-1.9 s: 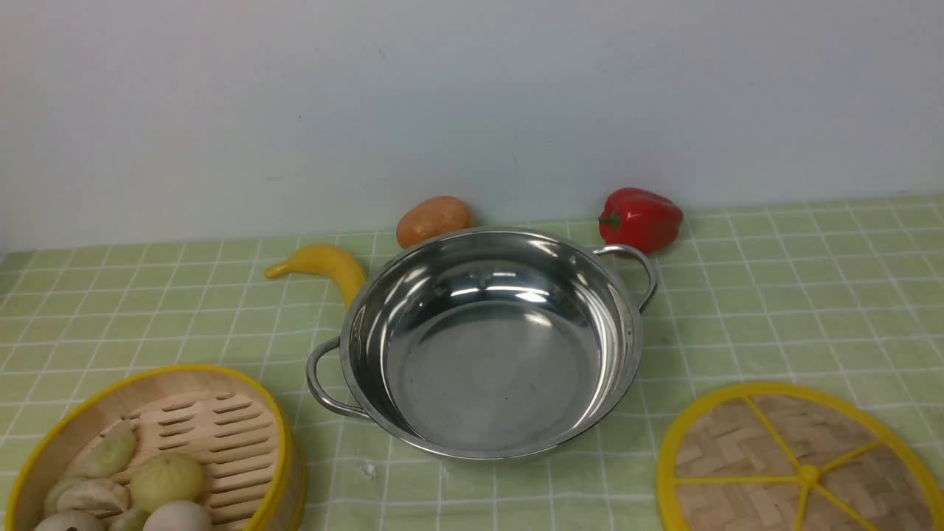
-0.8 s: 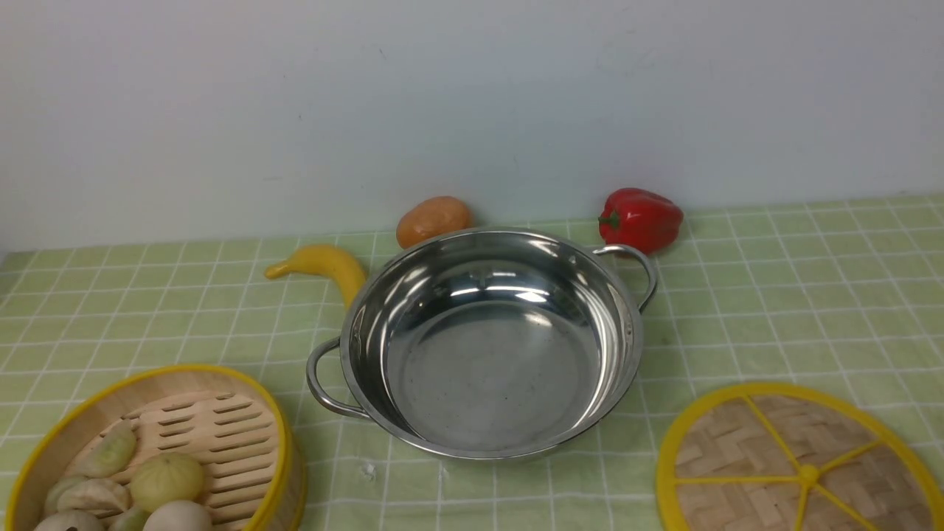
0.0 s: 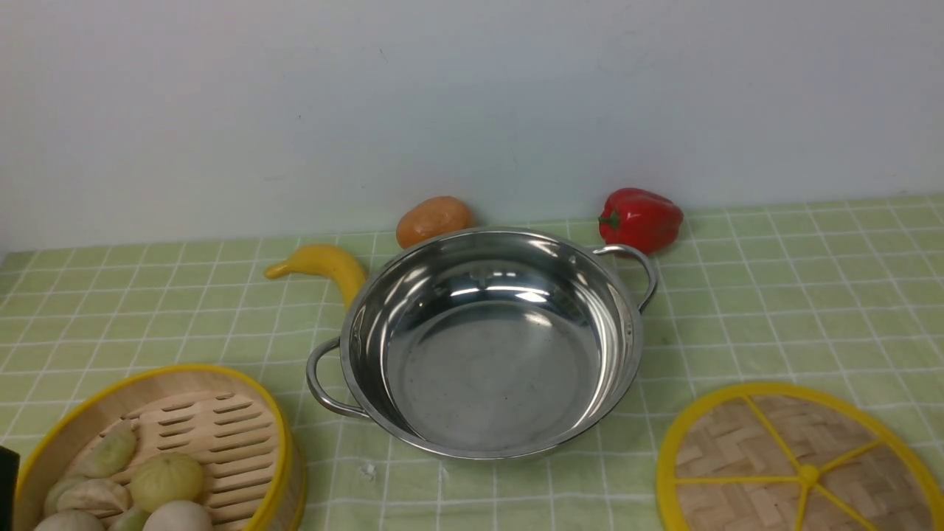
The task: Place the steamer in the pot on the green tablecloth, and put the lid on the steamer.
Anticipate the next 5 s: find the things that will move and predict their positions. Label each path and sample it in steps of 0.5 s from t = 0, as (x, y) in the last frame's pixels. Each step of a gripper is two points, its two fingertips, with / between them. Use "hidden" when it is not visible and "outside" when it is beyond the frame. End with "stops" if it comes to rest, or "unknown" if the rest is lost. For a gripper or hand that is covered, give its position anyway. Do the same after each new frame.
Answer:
bamboo steamer with dumplings: (156, 469) (156, 469) (156, 469) (156, 469) (156, 469) (156, 469) (153, 469) (152, 472) (125, 410) (97, 348) (372, 209)
robot's left gripper: outside outside/(8, 451) outside (195, 503)/(223, 518) (241, 463)/(270, 467) (273, 464)/(302, 469) (278, 495)/(306, 499) (284, 519)/(291, 520) (251, 520)/(256, 521) (182, 397)/(187, 400) (407, 321)/(410, 327)

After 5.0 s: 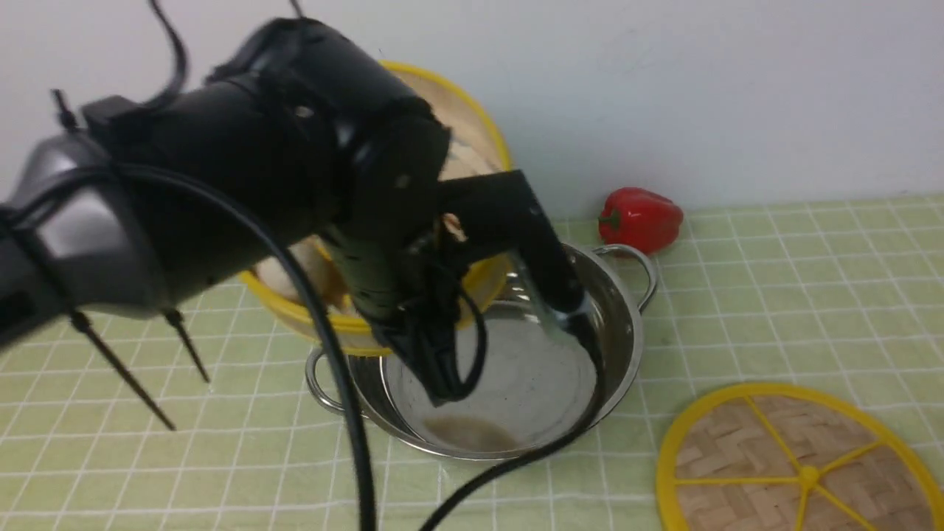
bamboo steamer with dumplings: (372, 209) (499, 305) (484, 324) (483, 330) (483, 338) (486, 345) stops
robot's left gripper: (407, 321)/(410, 327) (509, 404)/(510, 410) (501, 420)/(502, 425) (506, 428)/(507, 433) (511, 428)/(514, 442) (500, 367)/(517, 427) (373, 214)/(375, 216) (288, 145)/(289, 145) outside outside outside

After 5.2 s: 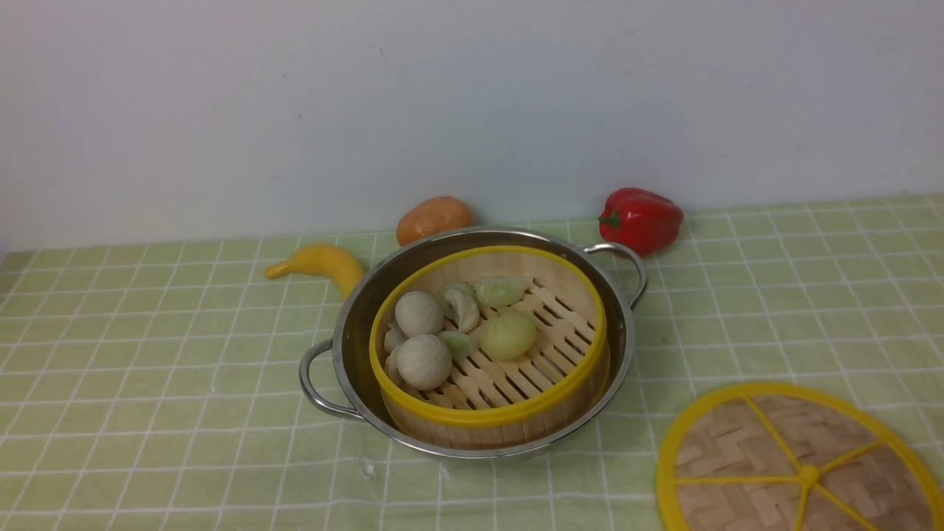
yellow-rimmed woven lid: (804, 478) (804, 478) (804, 478) (804, 478) (804, 478) (804, 478) (781, 439) (659, 336) (517, 287) (499, 307) (486, 312)
robot's right gripper: outside outside outside (898, 464)/(929, 453) (793, 456)/(828, 443) (798, 473)/(834, 459) (802, 481)/(819, 475) (684, 299)/(699, 290) (521, 259)/(533, 249) (516, 279)/(527, 268) (488, 289)/(497, 276)

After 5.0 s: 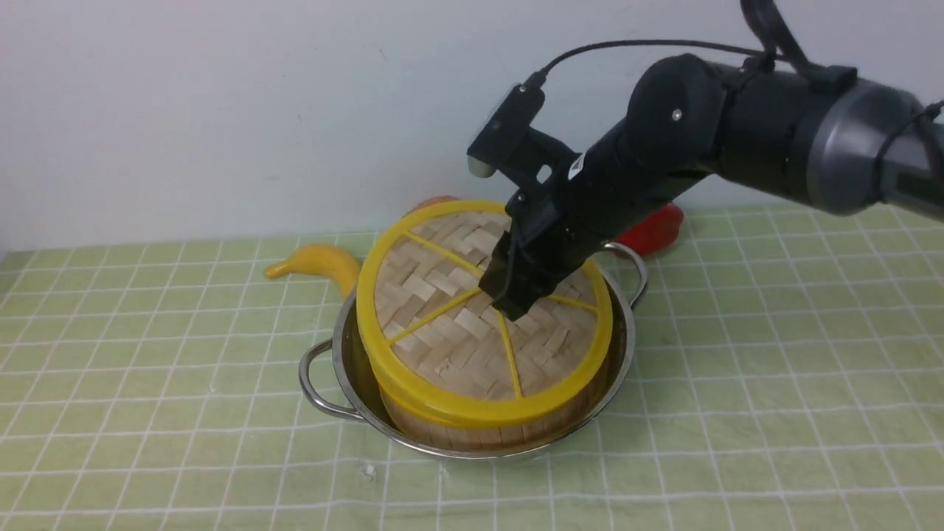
robot's right gripper: (490, 287)/(499, 275) (484, 284)/(493, 272) (490, 283)/(499, 270) (488, 265)/(498, 252) (484, 283)/(493, 270) (477, 281)/(486, 268) (472, 284)/(480, 271) (476, 289)/(485, 277) (479, 183)/(514, 144) (554, 67)/(554, 67) (633, 66)/(635, 65)

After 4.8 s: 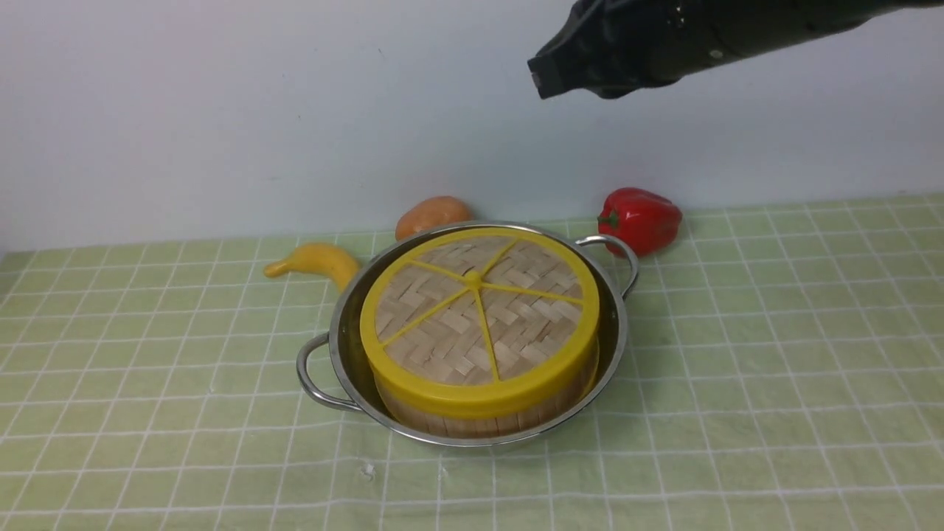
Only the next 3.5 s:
robot's right gripper: (552, 65)/(553, 64) outside outside outside outside stops

